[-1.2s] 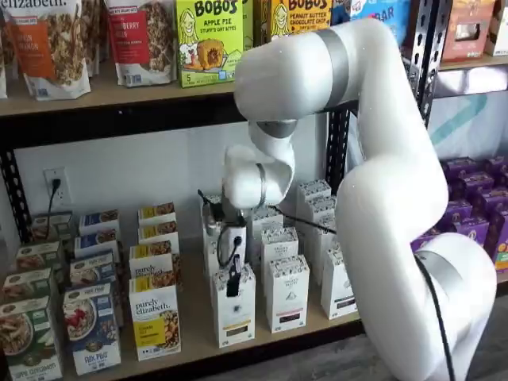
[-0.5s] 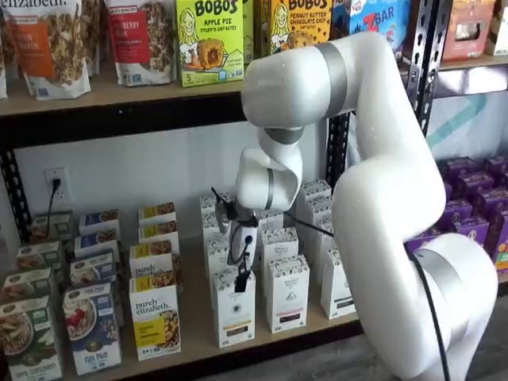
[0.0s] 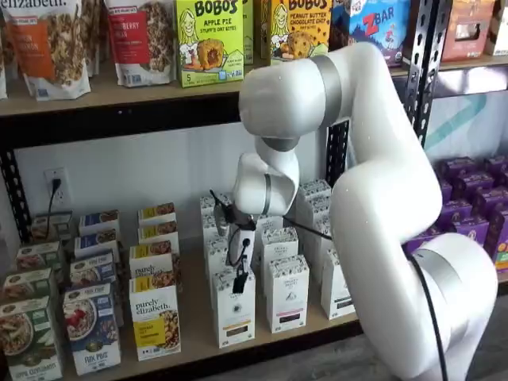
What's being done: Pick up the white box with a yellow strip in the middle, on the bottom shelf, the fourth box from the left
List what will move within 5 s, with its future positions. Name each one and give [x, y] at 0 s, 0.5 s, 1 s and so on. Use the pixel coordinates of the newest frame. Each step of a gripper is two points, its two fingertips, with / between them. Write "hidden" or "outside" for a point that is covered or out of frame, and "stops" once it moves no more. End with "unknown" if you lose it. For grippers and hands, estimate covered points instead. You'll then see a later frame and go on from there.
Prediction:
white box with yellow strip: [235, 307] [235, 307] [235, 307] [235, 307] [235, 307] [235, 307] [235, 308] [235, 309] [237, 313] [244, 317] [250, 321]
gripper: [238, 289]/[231, 265] [237, 290]/[231, 266] [237, 296]/[230, 273] [237, 299]/[230, 276] [236, 299]/[231, 278] [237, 298]/[232, 280] [237, 297]/[233, 282] [238, 297]/[234, 283] [240, 301]/[235, 287] [247, 304]/[243, 289] [254, 308]/[249, 292]

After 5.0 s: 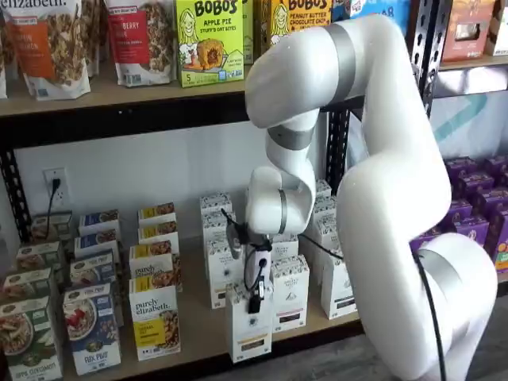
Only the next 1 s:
gripper: [254, 308]/[249, 292] [260, 309]/[254, 293] [265, 307]/[259, 290]

